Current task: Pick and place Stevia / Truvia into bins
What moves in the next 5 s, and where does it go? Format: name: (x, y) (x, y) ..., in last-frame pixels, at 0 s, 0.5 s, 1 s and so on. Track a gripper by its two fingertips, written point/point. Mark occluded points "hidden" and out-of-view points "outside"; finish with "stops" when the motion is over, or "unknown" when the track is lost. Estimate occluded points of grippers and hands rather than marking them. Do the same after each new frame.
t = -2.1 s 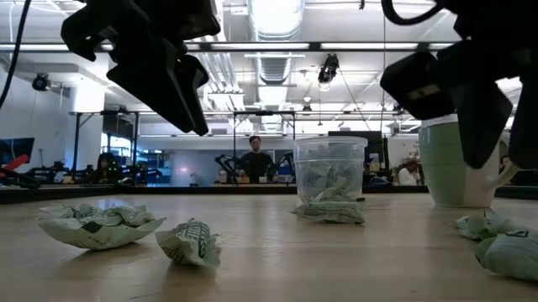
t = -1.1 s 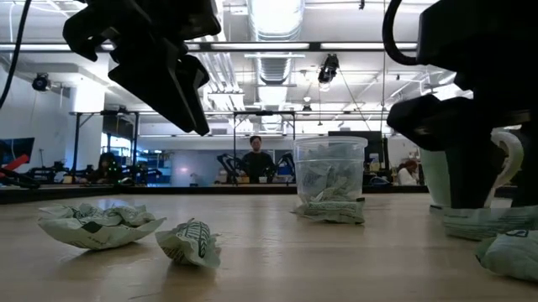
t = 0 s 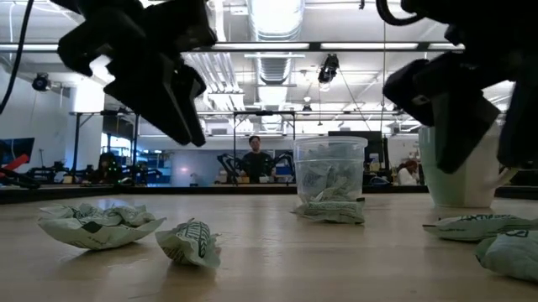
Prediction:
green sweetener packet: (481, 227) (487, 225) (492, 223) (496, 219) (462, 181) (381, 122) (333, 120) (329, 138) (328, 149) (327, 157) (327, 157)
robot's left gripper: (201, 142)/(190, 141) (202, 142)/(191, 141) (204, 141)/(193, 140) (204, 141)/(193, 139) (204, 140)/(193, 139) (204, 141)/(193, 139) (204, 141)/(193, 139) (204, 141)/(192, 140) (206, 140)/(194, 139) (192, 146)/(176, 143) (169, 164)/(141, 165)
robot's right gripper: (499, 162)/(447, 168) outside/(449, 219) (523, 244)/(456, 229) (501, 232)/(467, 225) (478, 204)/(470, 202) (338, 94)/(336, 93) (310, 134)/(309, 133) (309, 141)/(309, 140) (316, 117)/(314, 112) (327, 94)/(325, 92) (387, 58)/(372, 56)

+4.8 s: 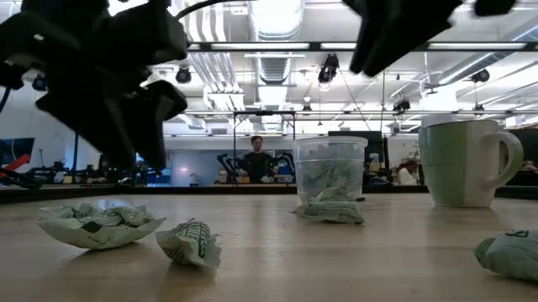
green sweetener packet: (132, 216) (132, 216) (140, 218) (185, 181) (279, 120) (309, 122) (319, 141) (324, 150) stops
robot's left gripper: (162, 167)/(137, 167) (169, 189)/(135, 194) (155, 216)/(130, 222) (181, 189)/(181, 190) (296, 110)/(296, 110) (318, 116)/(318, 116) (318, 131)/(318, 131) (317, 117)/(316, 125) (250, 119)/(242, 119) (213, 140)/(202, 139) (213, 140)/(202, 140)
robot's right gripper: (364, 76)/(354, 74) (408, 40)/(392, 41) (439, 17)/(423, 19) (466, 14)/(451, 17) (478, 74)/(466, 74) (455, 79)/(446, 77) (452, 81)/(444, 79) (444, 82)/(436, 80) (385, 89)/(376, 89) (357, 142)/(346, 143) (344, 183)/(331, 179)

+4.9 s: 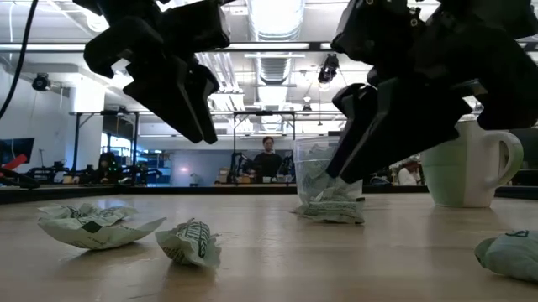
green sweetener packet: (333, 212) (332, 211) (330, 181) (327, 152) (326, 125) (331, 135) (334, 149) stops
green sweetener packet: (108, 216) (108, 216) (108, 216) (108, 216) (108, 216) (108, 216) (108, 216) (108, 216) (109, 217) (126, 216) (155, 212)
robot's left gripper: (213, 140)/(202, 140) (213, 140)/(201, 140) (213, 140)/(202, 140) (212, 142)/(201, 143) (213, 143)/(202, 144) (212, 145)/(201, 146) (211, 147)/(200, 148) (174, 165)/(157, 161) (131, 192)/(107, 192) (146, 207)/(128, 216) (179, 180)/(157, 190)
robot's right gripper: (343, 177)/(331, 173) (349, 212)/(335, 203) (347, 210)/(341, 206) (347, 144)/(347, 144) (330, 110)/(330, 110) (339, 138)/(339, 138) (344, 139)/(344, 136) (359, 88)/(357, 88) (393, 87)/(387, 87) stops

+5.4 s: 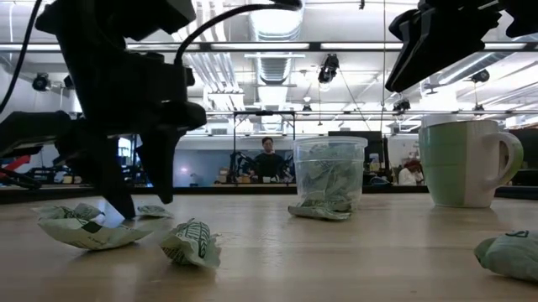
green sweetener packet: (155, 212) (169, 209) (183, 206) (217, 184) (279, 124) (319, 114) (323, 145) stops
robot's left gripper: (168, 204)/(138, 218) (162, 218)/(141, 223) (184, 203)/(176, 206) (221, 174)/(221, 174) (276, 118)/(276, 118) (316, 109)/(316, 109) (311, 139)/(311, 139) (314, 119)/(311, 130) (278, 89)/(276, 95) (225, 121)/(219, 128) (211, 117)/(204, 124)
robot's right gripper: (394, 90)/(390, 89) (393, 91)/(388, 90) (393, 92)/(389, 91) (393, 92)/(389, 91) (393, 92)/(389, 91) (393, 92)/(390, 92) (396, 98)/(392, 98) (400, 107)/(397, 106) (387, 103)/(384, 103) (367, 141)/(365, 142) (354, 197)/(354, 193)

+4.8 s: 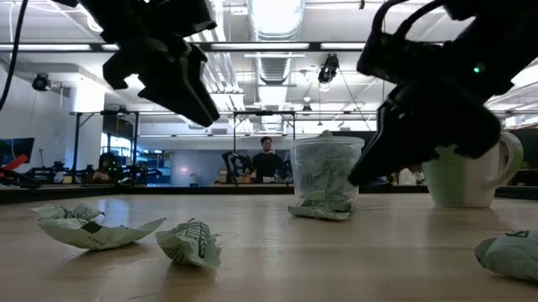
green sweetener packet: (331, 157) (331, 157) (331, 157) (331, 157) (331, 157) (331, 157) (331, 159) (331, 161) (331, 163) (331, 166) (331, 170)
green sweetener packet: (324, 145) (324, 145) (324, 145) (324, 145) (324, 145) (324, 146) (323, 150) (323, 153) (323, 157) (322, 162) (322, 168)
green sweetener packet: (329, 206) (329, 206) (327, 206) (324, 165) (321, 124) (319, 95) (322, 114) (324, 133) (326, 149) (325, 155) (324, 162)
robot's right gripper: (351, 179)/(351, 177) (352, 201)/(355, 194) (348, 211)/(351, 204) (349, 211)/(350, 209) (348, 187)/(348, 187) (334, 96)/(334, 96) (331, 136)/(331, 136) (331, 144)/(331, 144) (335, 129)/(335, 129) (320, 153)/(320, 152) (316, 147)/(317, 146)

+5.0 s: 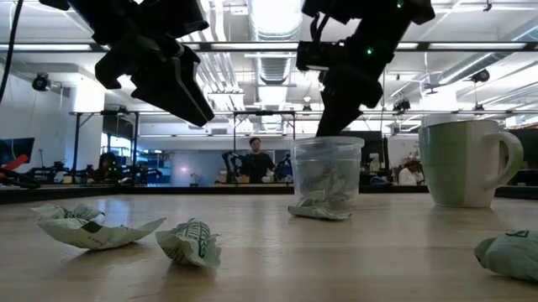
green sweetener packet: (68, 214) (68, 214) (68, 214) (86, 202) (117, 183) (147, 164) (241, 133) (310, 118) (317, 138) (319, 153) (319, 153)
robot's left gripper: (211, 115)/(205, 120) (204, 123)/(196, 127) (117, 156)/(101, 149) (91, 212)/(76, 215) (80, 215)/(72, 216) (125, 181)/(124, 181) (293, 86)/(293, 86) (313, 122)/(314, 122) (310, 120)/(315, 120) (240, 127)/(239, 124) (209, 138)/(200, 135)
robot's right gripper: (316, 147)/(317, 146) (327, 126)/(327, 126) (373, 99)/(363, 100) (404, 116)/(393, 116) (412, 129)/(401, 128) (411, 129)/(402, 129) (411, 129)/(402, 129) (410, 129)/(402, 128) (408, 128)/(401, 128) (373, 120)/(366, 119) (339, 187)/(334, 181)

